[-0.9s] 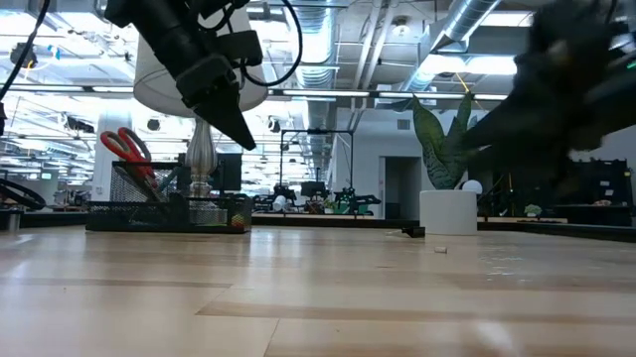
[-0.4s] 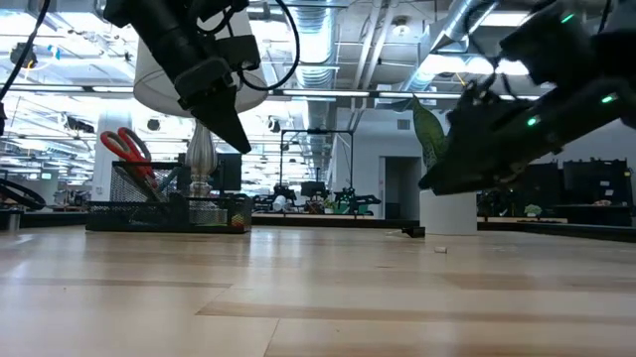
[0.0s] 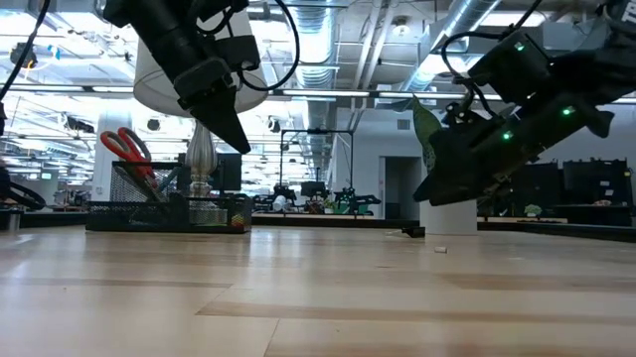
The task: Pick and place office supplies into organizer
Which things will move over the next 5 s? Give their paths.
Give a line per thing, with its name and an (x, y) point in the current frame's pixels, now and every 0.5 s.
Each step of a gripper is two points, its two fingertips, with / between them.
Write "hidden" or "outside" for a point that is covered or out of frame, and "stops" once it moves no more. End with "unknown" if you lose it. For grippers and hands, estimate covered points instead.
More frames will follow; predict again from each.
black binder clip: (413, 232) (413, 232) (399, 233) (394, 230) (356, 209) (266, 162) (179, 157) (162, 162) (149, 198) (145, 220) (145, 220)
robot's left gripper: (247, 150)/(248, 150) (247, 150)/(248, 150) (237, 156)/(237, 157) (236, 156)/(236, 157) (240, 147)/(241, 143) (227, 44)/(229, 49) outside outside outside outside (137, 13)/(140, 9)
robot's right gripper: (412, 200)/(428, 203) (399, 225)/(414, 224) (384, 248)/(402, 243) (382, 247)/(393, 245) (352, 212)/(361, 216) (283, 135)/(292, 144) (172, 153)/(186, 158) (148, 163)/(163, 167) (141, 161)/(169, 169) (163, 170)/(187, 175) (341, 45)/(348, 48)

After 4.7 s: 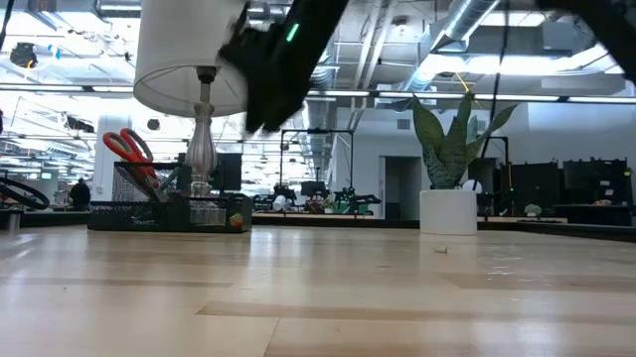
robot's left gripper: outside (118, 60)/(118, 54) (154, 61)/(148, 46) (163, 93)/(152, 81) (159, 108)/(147, 99) (158, 114)/(145, 107) stops
robot's right gripper: (238, 144)/(254, 145) (397, 24)/(402, 30) (468, 91)/(463, 101) (507, 93)/(497, 102) (509, 100)/(500, 110) stops

